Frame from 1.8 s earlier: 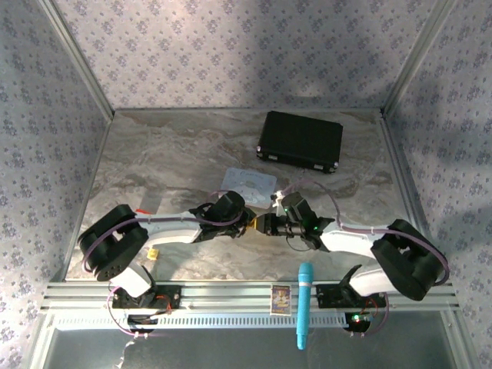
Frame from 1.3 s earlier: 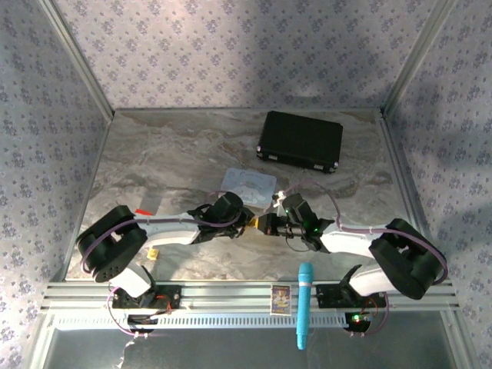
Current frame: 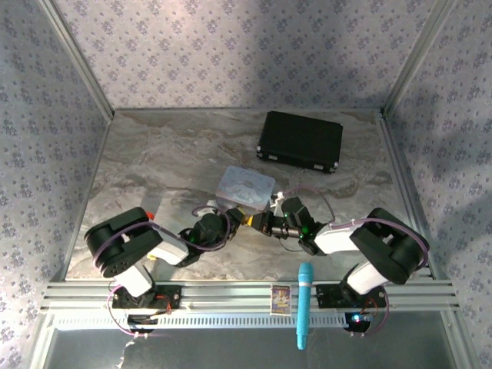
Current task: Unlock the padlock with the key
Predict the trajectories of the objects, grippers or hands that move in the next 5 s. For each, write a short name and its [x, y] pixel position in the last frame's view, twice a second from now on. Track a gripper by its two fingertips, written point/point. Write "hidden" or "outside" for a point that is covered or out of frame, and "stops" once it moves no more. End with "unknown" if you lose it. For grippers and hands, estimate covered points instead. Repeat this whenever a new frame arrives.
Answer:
brass padlock with long shackle: [241, 215] [239, 216] [238, 217] [239, 218] [239, 218] [238, 218] [237, 218] [237, 218] [238, 219] [233, 223] [222, 228]
small silver key: hidden hidden hidden [246, 227] [245, 227] hidden hidden hidden [247, 228] [238, 232] [225, 237]
light blue tin box: [244, 189] [244, 189] [243, 189] [243, 191] [243, 191] [242, 191] [242, 191] [241, 191] [241, 191] [237, 192] [232, 195]
robot's left gripper: [242, 218]/[244, 213] [238, 216]/[238, 215] [240, 216]/[240, 215] [240, 220]/[240, 219] [238, 219]/[239, 218] [237, 219]/[238, 218] [237, 218]/[238, 218] [238, 218]/[238, 218] [239, 218]/[239, 218] [241, 222]/[241, 221] [221, 226]/[225, 225]
robot's right gripper: [249, 221]/[249, 221] [245, 221]/[248, 222] [242, 221]/[258, 216] [244, 232]/[250, 226] [244, 228]/[245, 227] [245, 228]/[245, 228] [245, 226]/[245, 226] [245, 224]/[249, 224] [247, 223]/[252, 223] [255, 213]/[264, 216] [255, 198]/[267, 200]

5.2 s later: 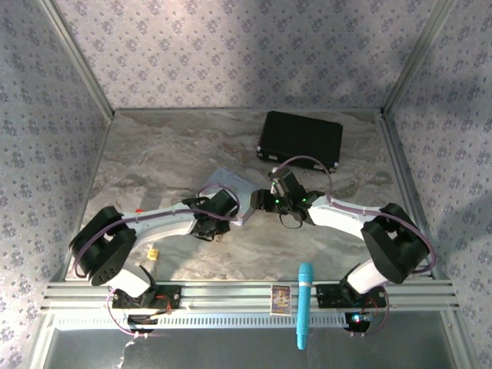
brass padlock with long shackle: [218, 230] hidden hidden hidden hidden [222, 228] [221, 228] [221, 228] [221, 228] hidden [234, 229]
small silver key: [219, 239] hidden hidden hidden hidden [223, 238] hidden [221, 238] hidden hidden [235, 243]
robot's left gripper: [215, 228]/[221, 227] [213, 228]/[218, 228] [215, 230]/[221, 231] [219, 233]/[225, 234] [221, 234]/[228, 236] [209, 224]/[234, 226] [182, 212]/[207, 201] [183, 218]/[206, 206] [183, 220]/[206, 208] [181, 219]/[205, 207] [184, 201]/[211, 198]
robot's right gripper: [254, 200]/[265, 202] [252, 199]/[264, 201] [253, 199]/[264, 200] [253, 199]/[264, 200] [253, 199]/[264, 200] [252, 191]/[275, 193] [228, 229]/[242, 223] [223, 224]/[237, 220] [219, 226]/[232, 223] [222, 225]/[230, 223] [235, 229]/[238, 229]

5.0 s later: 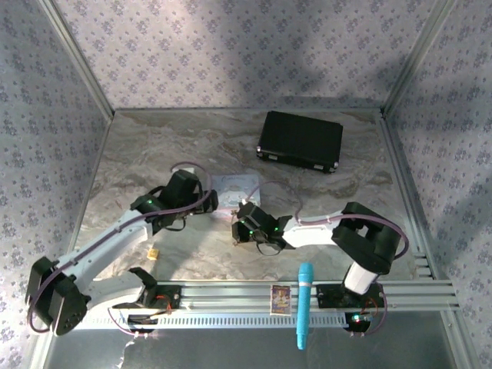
brass padlock with long shackle: [234, 229] [241, 229] [244, 226] [249, 222] [255, 217] [266, 216] [281, 220] [290, 223] stops
small silver key: [235, 243] [241, 241] [242, 236] hidden hidden [263, 225] [278, 231] [291, 234] stops
light blue tin box: [235, 195] [238, 194] [240, 192] [241, 189] [242, 188] [236, 185] [225, 181] stops
robot's left gripper: [184, 201]/[212, 198] [222, 191]/[237, 209] [230, 201]/[235, 208] [235, 201]/[240, 207] [239, 201]/[243, 207] [232, 194]/[238, 203] [211, 185]/[224, 200] [200, 176]/[225, 191] [146, 172]/[175, 172] [130, 185]/[157, 180] [138, 179]/[164, 175]
robot's right gripper: [235, 229]/[239, 229] [243, 227]/[245, 227] [245, 224]/[246, 224] [249, 218]/[250, 218] [259, 205]/[260, 206] [262, 214]/[263, 215] [283, 221]/[285, 222] [289, 215]/[301, 216] [315, 181]/[343, 183] [334, 182]/[361, 185] [331, 179]/[357, 182]

